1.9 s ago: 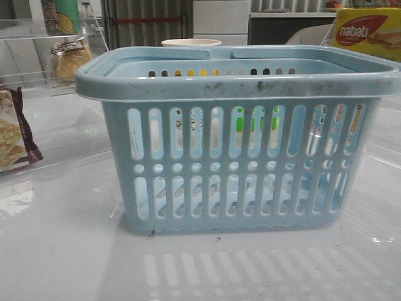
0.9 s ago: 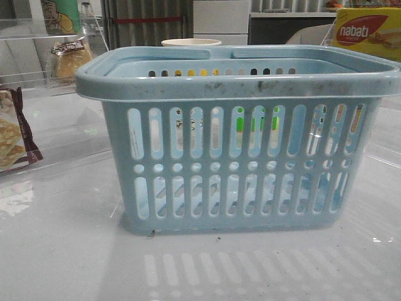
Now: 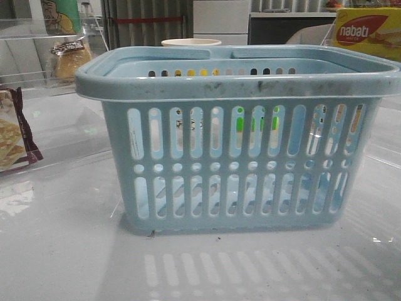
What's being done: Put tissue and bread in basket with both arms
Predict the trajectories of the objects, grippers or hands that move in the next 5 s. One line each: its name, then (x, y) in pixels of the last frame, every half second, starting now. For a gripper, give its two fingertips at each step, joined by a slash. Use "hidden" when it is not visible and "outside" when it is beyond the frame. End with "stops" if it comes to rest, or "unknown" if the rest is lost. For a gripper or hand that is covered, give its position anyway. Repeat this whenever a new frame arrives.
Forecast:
black tissue pack: hidden hidden hidden hidden hidden hidden hidden hidden (304, 172) (290, 185) (278, 195)
robot's right gripper: outside outside outside outside outside outside outside outside/(360, 1) (296, 28)/(333, 32) outside outside

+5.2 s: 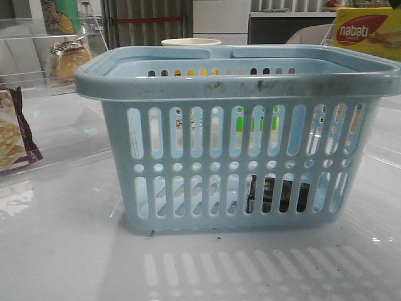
bread in clear wrapper: (71, 61) (71, 61) (71, 61) (70, 59) hidden hidden hidden (200, 149) (191, 172) stops
robot's left gripper: outside/(7, 23) (32, 38)/(68, 39) (57, 52)/(89, 55) (66, 57)/(83, 59) (60, 14)/(68, 14) outside outside outside outside outside outside

